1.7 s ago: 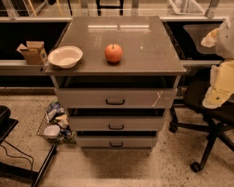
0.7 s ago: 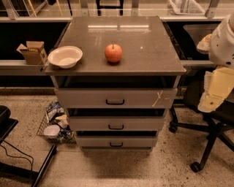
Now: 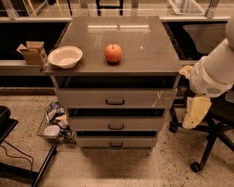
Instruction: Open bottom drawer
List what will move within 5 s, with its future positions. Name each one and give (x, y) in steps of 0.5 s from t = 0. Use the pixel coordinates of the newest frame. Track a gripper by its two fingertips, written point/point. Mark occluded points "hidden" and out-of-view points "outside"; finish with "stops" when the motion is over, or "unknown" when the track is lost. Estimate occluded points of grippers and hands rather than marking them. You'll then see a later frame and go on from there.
robot gripper with yellow fingers: (188, 127)/(185, 124) (175, 137)/(173, 134) (171, 140)/(169, 136) (172, 140)/(170, 136) (168, 146)/(167, 142) (157, 158)/(156, 154) (150, 162)/(149, 158) (146, 162)/(145, 159) (143, 165)/(143, 161) (140, 168)/(139, 164) (136, 166)/(136, 163)

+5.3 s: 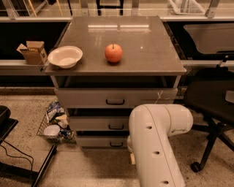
gray drawer with black handle: (116, 140) (116, 140) (116, 141) (116, 145) (116, 148) (116, 149) (116, 149) (116, 149) (116, 149) (116, 150) (116, 152)
robot gripper with yellow fingers: (133, 164)/(133, 161) (133, 160)/(133, 157) (132, 156)/(132, 152) (133, 154)/(133, 151) (134, 159)/(134, 155) (134, 160)/(134, 157) (135, 161)/(135, 157) (135, 165)/(135, 161) (135, 171)/(135, 167) (136, 175)/(136, 171) (134, 176)/(134, 172)

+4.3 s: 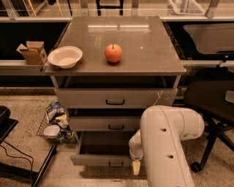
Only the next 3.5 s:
gray drawer with black handle: (116, 149) (116, 152) (116, 154) (116, 157) (116, 159) stops
robot gripper with yellow fingers: (136, 175)/(136, 171) (135, 176)/(135, 172) (133, 177)/(133, 173) (132, 179)/(132, 175) (132, 183)/(132, 179) (132, 182)/(132, 178) (133, 184)/(133, 182) (135, 186)/(135, 185)

